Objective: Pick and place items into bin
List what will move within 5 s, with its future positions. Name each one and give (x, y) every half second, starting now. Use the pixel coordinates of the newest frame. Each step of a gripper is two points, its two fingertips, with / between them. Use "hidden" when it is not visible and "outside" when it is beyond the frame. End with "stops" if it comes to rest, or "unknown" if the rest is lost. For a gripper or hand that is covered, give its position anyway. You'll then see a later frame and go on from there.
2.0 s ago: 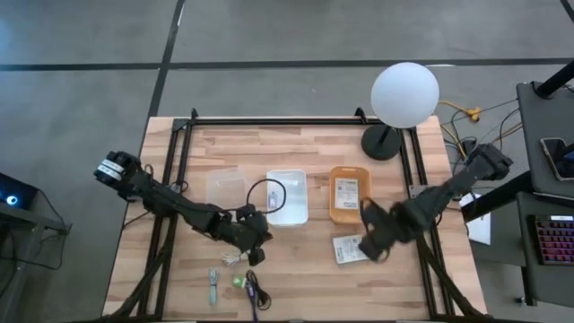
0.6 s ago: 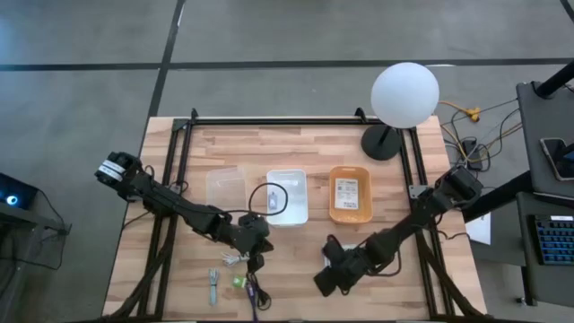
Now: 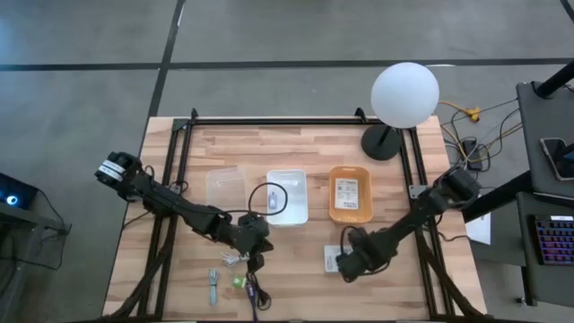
white labelled packet: (342, 258) (322, 264) (317, 266) (305, 272) (302, 273) (301, 273) (298, 272) (289, 271) stops
robot's left gripper: (274, 247)/(274, 247) (274, 247)/(274, 247) (273, 248)/(273, 248) (269, 266)/(269, 267) (288, 278)/(288, 280) (293, 274)/(293, 276) (287, 276)/(288, 278) stops
robot's right gripper: (362, 261)/(362, 261) (331, 271)/(331, 271) (337, 256)/(337, 256) (320, 272)/(320, 272) (326, 269)/(326, 269) (318, 274)/(318, 274) (313, 277)/(313, 277) (304, 278)/(307, 275) (299, 281)/(304, 274) (294, 285)/(300, 276) (291, 285)/(297, 277)

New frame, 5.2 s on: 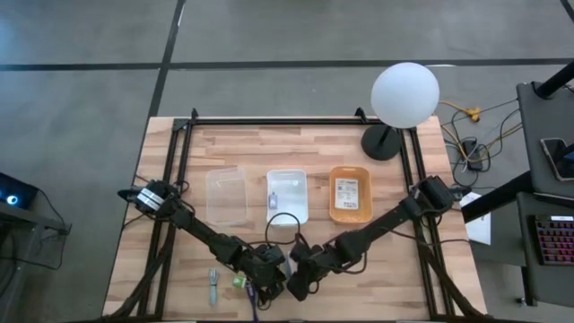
white labelled packet: (289, 271) (296, 269) (303, 266) (337, 228) (351, 201) (350, 202) stops
robot's left gripper: (284, 278)/(285, 280) (286, 272)/(287, 274) (283, 261)/(284, 263) (280, 255)/(281, 257) (280, 255)/(281, 257) (281, 251)/(282, 253) (274, 247)/(275, 249) (245, 254)/(245, 257) (237, 259)/(237, 265) stops
robot's right gripper: (289, 284)/(295, 276) (293, 277)/(299, 271) (305, 277)/(307, 276) (342, 233)/(344, 232) (350, 201)/(352, 201) (348, 201)/(353, 201) (353, 208)/(360, 205) (334, 248)/(338, 239) (332, 275)/(335, 264) stops

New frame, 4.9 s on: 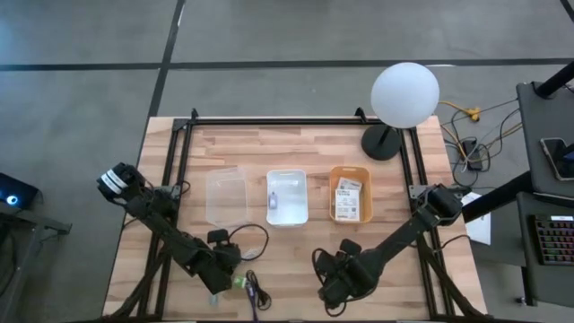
white cable: (241, 256) (246, 250) (222, 210) (226, 203) stops
teal cable: (213, 286) (213, 286) (213, 286) (213, 286) (213, 286) (213, 286) (213, 286) (215, 286) (220, 265) (223, 240) (222, 220)
robot's left gripper: (237, 260)/(238, 266) (243, 262)/(243, 263) (224, 221)/(224, 221) (224, 200)/(226, 199) (225, 221)/(228, 225) (205, 282)/(209, 284) (206, 293)/(218, 297) (209, 288)/(218, 291) (216, 281)/(217, 281) (223, 211)/(224, 211) (218, 198)/(223, 197)

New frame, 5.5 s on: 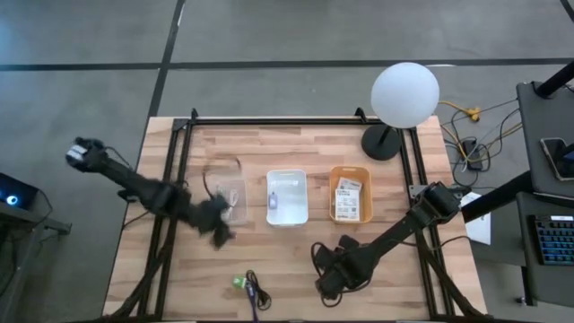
green charger plug: (239, 282) hidden hidden hidden hidden (248, 254) hidden hidden hidden (296, 196) (296, 196)
robot's left gripper: (230, 226)/(235, 233) (230, 282)/(227, 293) (240, 278)/(238, 289) (242, 278)/(239, 293) (244, 279)/(242, 287) (257, 242)/(260, 248) (282, 197)/(290, 198) (253, 258)/(246, 273) (253, 301)/(241, 312) (257, 312)/(247, 318) (262, 302)/(256, 307)
robot's right gripper: (329, 270)/(333, 261) (323, 272)/(326, 262) (326, 278)/(329, 268) (326, 278)/(329, 269) (326, 277)/(329, 270) (336, 268)/(340, 264) (338, 271)/(343, 268) (342, 276)/(346, 272) stops

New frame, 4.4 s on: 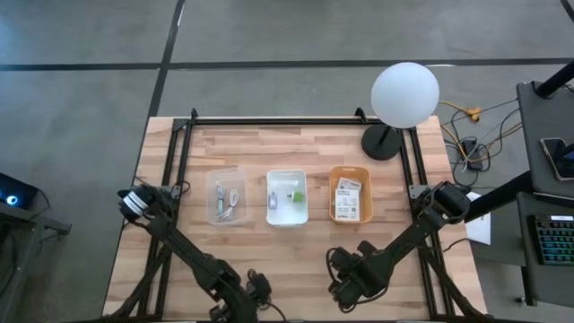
purple cable: hidden hidden (252, 303) hidden (237, 215) (221, 193) (226, 198) stops
black cable: (258, 290) (260, 287) (262, 285) (262, 285) (262, 285) (262, 285) (262, 285) (262, 285) (262, 285) (253, 259) (237, 218)
robot's left gripper: (257, 311)/(245, 319) (262, 304)/(255, 309) (254, 301)/(253, 302) (259, 276)/(259, 277) (235, 215)/(236, 215) (222, 192)/(224, 191) (246, 232)/(243, 241) (259, 276)/(253, 284) (263, 278)/(256, 286) (250, 276)/(250, 276) (231, 218)/(231, 218)

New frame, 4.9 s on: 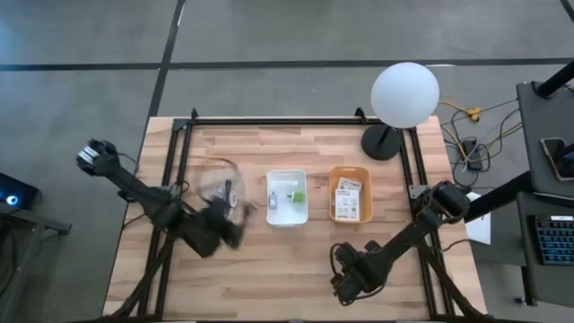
black cable: (241, 223) (222, 197) (227, 197) stops
robot's left gripper: (244, 232)/(244, 232) (221, 205)/(222, 205) (230, 208)/(236, 210) (230, 203)/(229, 209) (202, 165)/(201, 169) (185, 170)/(181, 176) (212, 177)/(211, 184) (220, 167)/(220, 173) (228, 169)/(227, 174) (216, 162)/(216, 167) (225, 172)/(225, 175)
robot's right gripper: (351, 269)/(354, 266) (348, 265)/(351, 262) (349, 269)/(352, 266) (336, 246)/(336, 244) (341, 179)/(341, 179) (352, 171)/(352, 171) (345, 164)/(345, 164) (353, 167)/(352, 167) (355, 172)/(355, 171) (363, 174)/(363, 174) (361, 180)/(361, 180)

